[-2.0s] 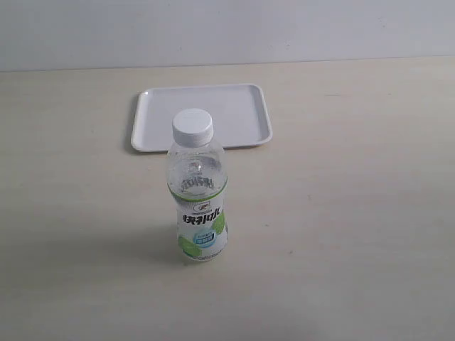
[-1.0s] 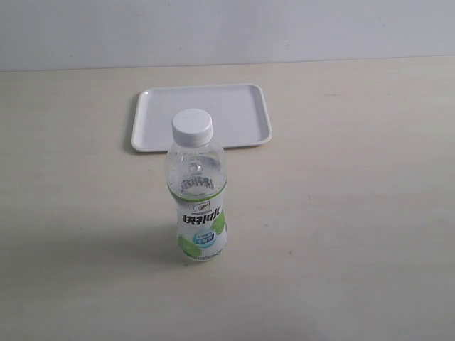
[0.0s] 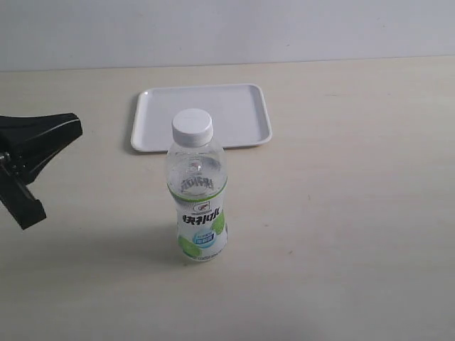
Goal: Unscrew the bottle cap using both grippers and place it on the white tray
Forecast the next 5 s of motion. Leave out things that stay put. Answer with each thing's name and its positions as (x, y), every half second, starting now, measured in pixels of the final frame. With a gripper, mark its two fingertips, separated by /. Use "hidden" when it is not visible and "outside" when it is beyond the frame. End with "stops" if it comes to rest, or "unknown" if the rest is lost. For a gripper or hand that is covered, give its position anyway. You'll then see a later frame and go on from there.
robot's left gripper: (82, 122)/(83, 123) (80, 117)/(120, 165) (101, 133)/(132, 201) (118, 144)/(146, 205) (141, 163)/(162, 223) (181, 174)/(197, 234) (213, 178)/(227, 241) (221, 183)/(232, 228) (222, 185)/(231, 224) (222, 185)/(231, 224) (221, 181)/(231, 219)

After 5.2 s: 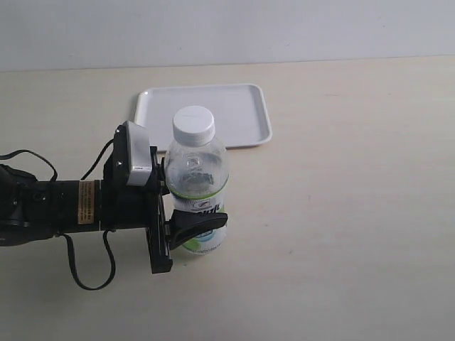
white bottle cap: (193, 125) (196, 119) (201, 122) (206, 129) (207, 130) stops
robot's left gripper: (221, 179)/(231, 217) (218, 176)/(228, 214) (218, 181)/(228, 220) (218, 182)/(227, 221) (217, 183)/(226, 222) (217, 183)/(226, 222) stops
robot's right gripper: outside outside outside outside (357, 89)/(358, 89) (217, 117)/(256, 111) (174, 125)/(228, 105) (180, 132)/(232, 104) (174, 150)/(224, 123) (166, 124)/(216, 101) (175, 133)/(223, 108)

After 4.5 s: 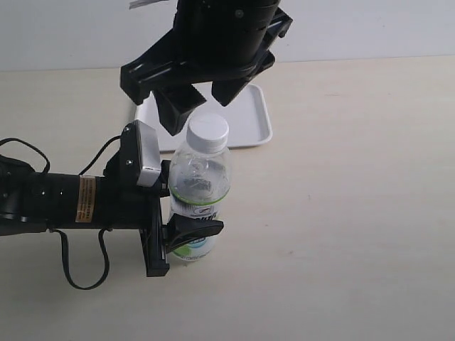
robot's right gripper: (166, 124)/(216, 101) (175, 133)/(223, 108) (175, 137)/(221, 113) (172, 139)/(217, 114) (175, 140)/(217, 112) (185, 140)/(219, 106) (186, 140)/(219, 105) (197, 149)/(225, 117) (192, 150)/(220, 121) (193, 149)/(216, 123) (201, 153)/(206, 118)

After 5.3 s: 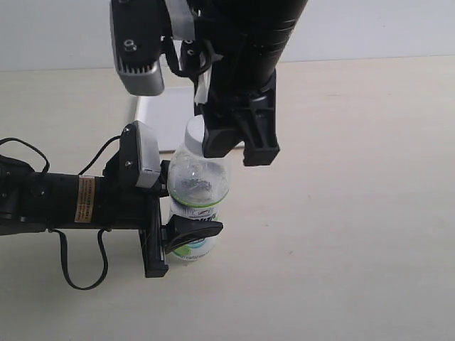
robot's right gripper: (208, 154)/(200, 118) (221, 150)/(190, 118) (225, 143)/(183, 122) (225, 142)/(181, 123) (227, 158)/(166, 114) (198, 166)/(187, 107) (183, 152)/(218, 109) (189, 145)/(222, 115) (194, 145)/(218, 119) (206, 151)/(207, 115) (223, 147)/(192, 116)

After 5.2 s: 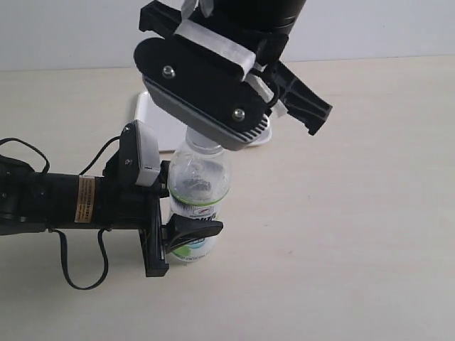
clear plastic bottle: (198, 197) (199, 194) (199, 191) (199, 187) (197, 180) (194, 173) (185, 169) (175, 166) stops
white bottle cap: (206, 131) (202, 118) (199, 104) (202, 88) (236, 60) (263, 43) (267, 67) (271, 90) (250, 92) (242, 99) (240, 112)
robot's left gripper: (218, 188)/(227, 227) (218, 187)/(227, 226) (218, 185)/(228, 223) (218, 181)/(228, 219) (215, 173)/(228, 208) (215, 172)/(228, 208) (201, 165)/(218, 199) (192, 162)/(212, 192) (189, 164)/(210, 192) stops
robot's right gripper: (224, 142)/(186, 116) (221, 133)/(178, 115) (221, 125)/(178, 106) (216, 98)/(175, 69) (238, 48)/(227, 3) (268, 75)/(266, 38) (326, 69)/(336, 40) (266, 104)/(282, 89) (235, 93)/(254, 82) (229, 110)/(246, 100) (228, 124)/(245, 114)

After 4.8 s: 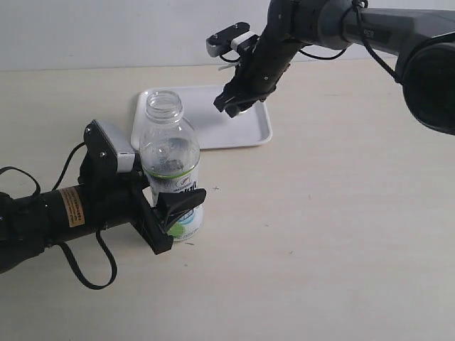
white bottle cap: (241, 107) (238, 120) stops
robot's left gripper: (188, 164)/(210, 192) (188, 164)/(210, 192) (188, 164)/(210, 192) (188, 164)/(210, 192) (188, 164)/(210, 192) (183, 160)/(213, 199) (151, 178)/(184, 217) (123, 183)/(123, 183) (76, 167)/(77, 167) (73, 160)/(74, 160) (71, 168)/(72, 168)
robot's right gripper: (227, 115)/(244, 105) (228, 127)/(245, 117) (224, 129)/(248, 114) (228, 99)/(257, 81) (244, 88)/(253, 84) (239, 91)/(256, 82) (239, 86)/(256, 77) (260, 77)/(260, 77) (313, 77)/(314, 77) (369, 42)/(370, 42) (376, 33)/(376, 33)

